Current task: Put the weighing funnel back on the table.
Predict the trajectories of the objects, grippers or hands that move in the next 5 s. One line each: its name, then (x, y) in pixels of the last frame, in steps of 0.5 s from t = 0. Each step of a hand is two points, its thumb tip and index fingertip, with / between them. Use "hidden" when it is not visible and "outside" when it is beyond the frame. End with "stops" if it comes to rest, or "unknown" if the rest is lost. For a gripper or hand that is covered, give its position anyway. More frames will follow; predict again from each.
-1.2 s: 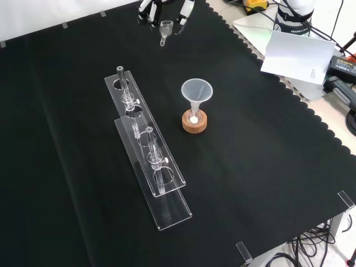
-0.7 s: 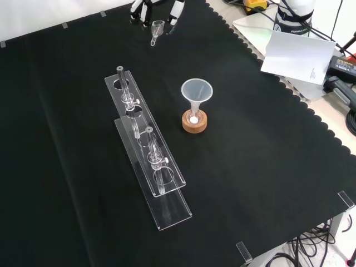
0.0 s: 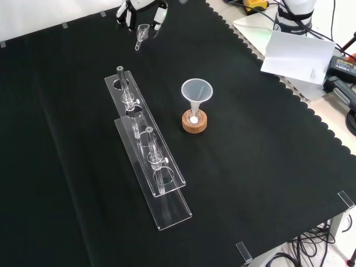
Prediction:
clear glass weighing funnel: (142, 35) (127, 48) (121, 63) (120, 71) (120, 76) (119, 81) (118, 84) (118, 86) (117, 88) (117, 91) (117, 92)
white robot hand: (154, 37)/(131, 33) (139, 50)/(116, 47) (132, 65)/(111, 61) (131, 72)/(110, 68) (131, 76)/(111, 73) (129, 80)/(110, 78) (130, 83)/(110, 80) (129, 85)/(109, 82) (128, 87)/(108, 84) (128, 89)/(108, 86) (129, 89)/(106, 89)

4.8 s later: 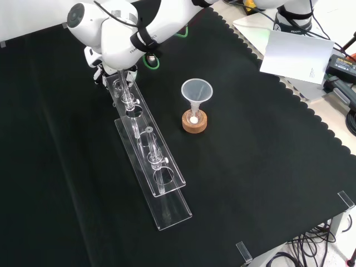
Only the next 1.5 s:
white robot hand: (128, 90)/(108, 87) (130, 89)/(104, 91) (128, 86)/(98, 88) (128, 77)/(95, 77)

